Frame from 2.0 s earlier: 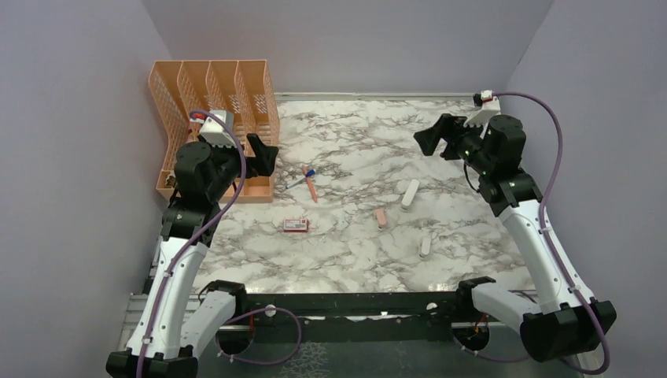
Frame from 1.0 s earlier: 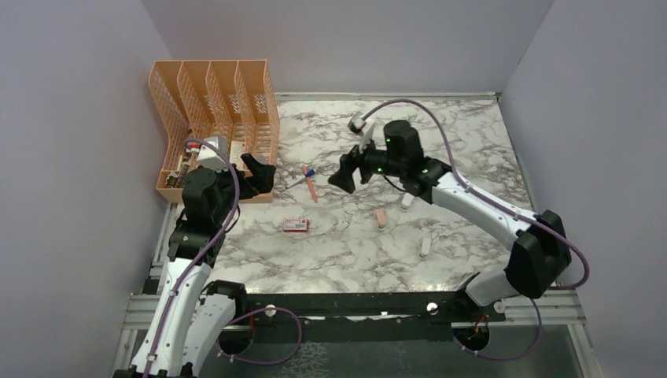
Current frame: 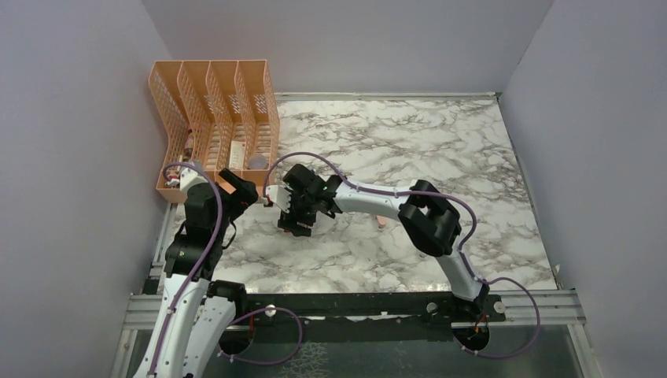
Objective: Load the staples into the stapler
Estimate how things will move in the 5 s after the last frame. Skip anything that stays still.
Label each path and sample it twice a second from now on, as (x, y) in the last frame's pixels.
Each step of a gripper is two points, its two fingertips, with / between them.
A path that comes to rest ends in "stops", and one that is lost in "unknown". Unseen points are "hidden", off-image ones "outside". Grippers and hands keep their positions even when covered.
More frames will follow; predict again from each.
red and white staple box: (296, 224) (297, 224) (329, 223) (329, 223) (329, 223) (329, 223) (329, 223) (329, 223) (328, 223) stops
robot's left gripper: (229, 201)/(252, 183) (230, 203)/(250, 187) (256, 204)/(275, 190) (294, 217)/(306, 209) (311, 218)/(319, 213) (318, 221)/(323, 218) (319, 223)/(323, 221) (319, 223)/(323, 221) (320, 223)/(322, 221) (320, 222)/(321, 221) (317, 219)/(317, 219)
robot's right gripper: (294, 235)/(296, 216) (301, 229)/(302, 219) (331, 233)/(333, 218) (330, 231)/(331, 218) (329, 230)/(330, 218) (329, 230)/(330, 219) (327, 230)/(328, 218) (337, 224)/(344, 200) (341, 232)/(344, 214) (341, 228)/(342, 216) (340, 225)/(341, 217)

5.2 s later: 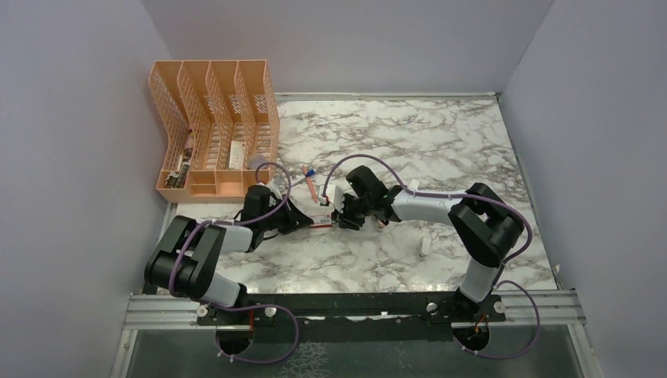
red and white staple box: (321, 221) (308, 220) (302, 218) stops
grey inner tray of staples: (333, 220) (332, 219) (330, 218) (330, 218) hidden hidden hidden (325, 207) stops
robot's left gripper: (312, 220)/(312, 220) (295, 218)/(295, 218) (277, 210)/(288, 204) (265, 191)/(282, 184) (263, 185)/(281, 179) (257, 186)/(276, 179) (253, 185)/(273, 179) (253, 186)/(273, 179) (263, 181)/(284, 176) (283, 188)/(302, 187) (300, 195)/(318, 193)
robot's right gripper: (340, 225)/(341, 217) (340, 224)/(342, 214) (337, 215)/(348, 196) (342, 199)/(363, 185) (339, 216)/(362, 211) (326, 236)/(345, 233) (326, 228)/(342, 226) (322, 214)/(336, 213) (365, 177)/(394, 182) (401, 194)/(428, 202) (399, 199)/(417, 205)

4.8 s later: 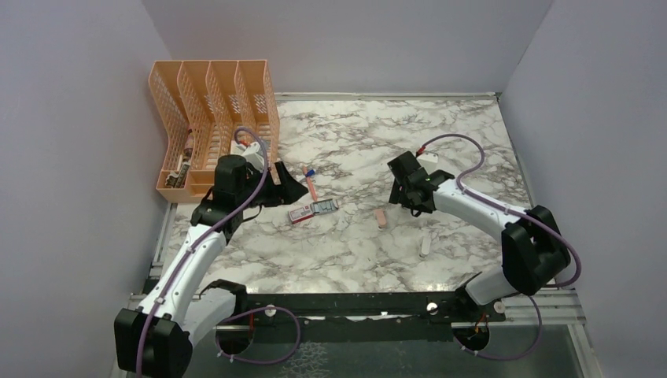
white stapler: hidden hidden hidden (392, 188) (376, 180) (366, 180) (361, 184) (366, 186) (373, 188) (374, 185) (376, 180)
robot's left gripper: (289, 190)/(307, 189) (306, 194)/(324, 190) (314, 192)/(334, 188) (319, 191)/(338, 188) (344, 188)/(354, 185) (352, 192)/(357, 191) (357, 194)/(359, 194) (358, 207)/(359, 207) (363, 214)/(365, 214) (367, 207)/(369, 207) (367, 197)/(372, 197)
robot's right gripper: (398, 199)/(420, 205) (402, 205)/(415, 209) (402, 204)/(414, 208) (401, 201)/(408, 203) (366, 186)/(373, 188) (361, 188)/(366, 190) (360, 188)/(366, 191) (387, 166)/(393, 169) (387, 163)/(392, 166) (389, 158)/(394, 161) (385, 152)/(392, 154)

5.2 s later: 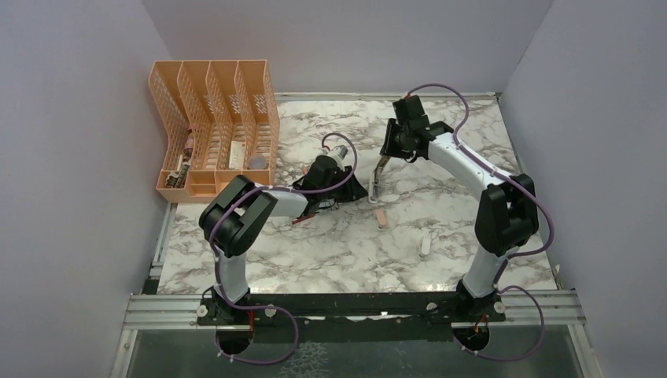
robot's right gripper: (384, 153)/(391, 154) (380, 154)/(387, 155) (380, 156)/(387, 157) (378, 157)/(385, 157) (377, 156)/(384, 157) (376, 155)/(384, 156) (373, 155)/(382, 155) (370, 159)/(382, 161) (371, 162)/(384, 163) (374, 199)/(389, 197) (372, 196)/(378, 196)

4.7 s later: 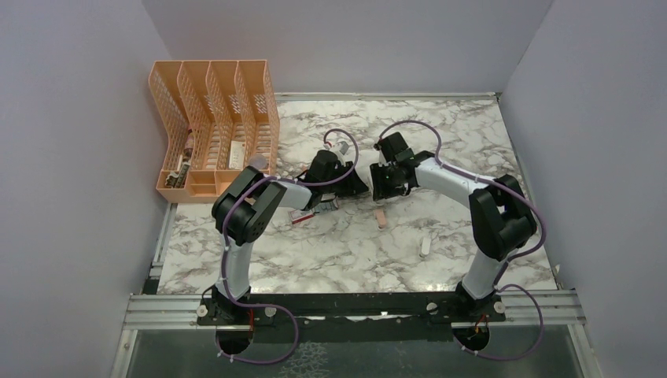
white stapler: (375, 189) (371, 184) (369, 184) stops
robot's right gripper: (374, 199)/(382, 197) (368, 190)/(374, 191) (364, 189)/(371, 191) (362, 188)/(369, 191) (362, 189)/(368, 191) (359, 189)/(365, 191) (374, 164)/(380, 166) (375, 150)/(381, 150) (372, 147)/(378, 148) (367, 147)/(372, 147) (364, 147)/(371, 148)

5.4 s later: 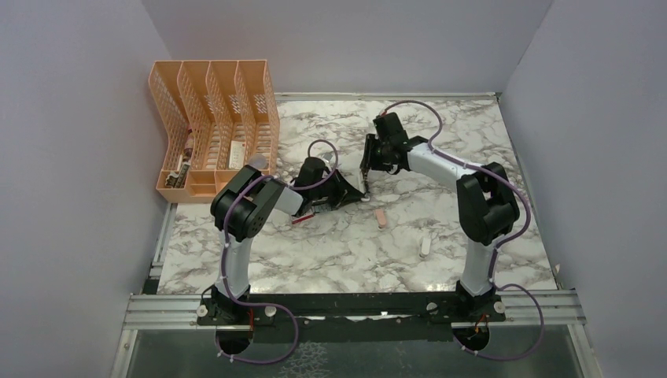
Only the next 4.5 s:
robot's left gripper: (362, 195)/(362, 194) (362, 194)/(363, 193) (360, 196)/(361, 195) (356, 194)/(360, 191) (346, 189)/(352, 186) (344, 186)/(351, 183) (337, 177)/(352, 173) (328, 192)/(349, 189) (330, 206)/(349, 203) (331, 212)/(350, 209)
robot's right gripper: (361, 167)/(370, 168) (363, 168)/(373, 170) (361, 164)/(374, 166) (360, 157)/(370, 158) (358, 157)/(370, 158) (361, 155)/(375, 156) (376, 188)/(390, 186) (375, 224)/(387, 222) stops

